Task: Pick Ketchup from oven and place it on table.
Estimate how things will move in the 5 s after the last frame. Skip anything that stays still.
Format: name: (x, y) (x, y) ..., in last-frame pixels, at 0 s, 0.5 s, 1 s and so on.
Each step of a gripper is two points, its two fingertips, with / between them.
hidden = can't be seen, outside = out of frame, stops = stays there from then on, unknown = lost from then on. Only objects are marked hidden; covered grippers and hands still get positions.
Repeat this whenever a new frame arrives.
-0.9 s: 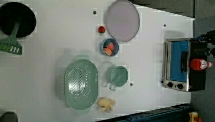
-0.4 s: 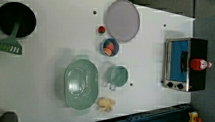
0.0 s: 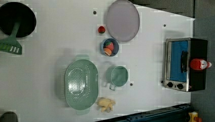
red ketchup bottle: (200, 64) (200, 64) (200, 64) (200, 64) (201, 64) (203, 66) hidden (205, 43) (172, 53) (151, 61) (146, 63)
robot gripper: outside outside (207, 58)/(207, 72) (205, 58)/(206, 71) (204, 59)/(204, 71) (206, 60)/(206, 72) outside (204, 37)/(212, 49) (169, 48)/(178, 59) (147, 57)/(155, 67) (145, 57)/(152, 67)

